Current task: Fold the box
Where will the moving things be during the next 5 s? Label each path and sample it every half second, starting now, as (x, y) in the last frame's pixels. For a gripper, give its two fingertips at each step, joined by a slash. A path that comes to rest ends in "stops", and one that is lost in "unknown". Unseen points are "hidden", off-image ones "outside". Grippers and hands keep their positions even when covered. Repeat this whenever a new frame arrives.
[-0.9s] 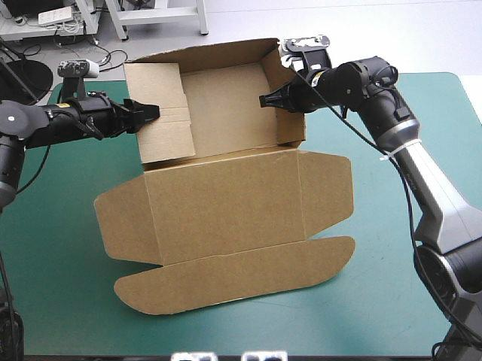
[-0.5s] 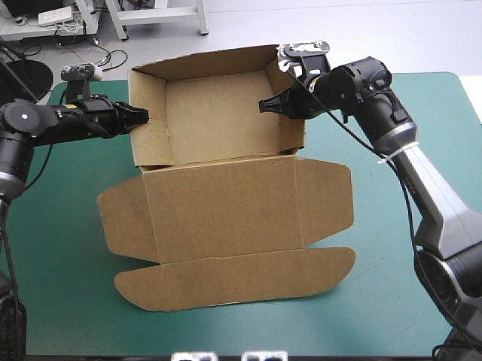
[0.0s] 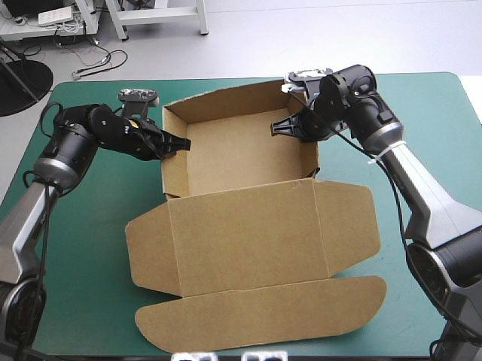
brown cardboard box: (250, 218) (249, 239) (251, 247) (252, 248) (252, 248) (252, 248) (253, 247) (333, 215) (373, 209) (393, 209) (396, 205)
left gripper: (190, 144)/(177, 151) (199, 156)/(184, 167) (207, 161)/(195, 175) (203, 129)/(194, 141) (176, 137)/(170, 154) (135, 196)/(140, 225) (94, 255)/(110, 295) (81, 299)/(102, 337) (73, 308)/(97, 344) (68, 306)/(94, 342) (68, 306)/(94, 344)
right gripper: (272, 129)/(300, 138) (269, 155)/(298, 165) (268, 164)/(293, 173) (271, 139)/(294, 147) (274, 127)/(298, 137) (277, 137)/(300, 150) (279, 146)/(303, 163) (374, 120)/(402, 140) (427, 115)/(447, 138) (451, 113)/(468, 136) (429, 150)/(454, 166)

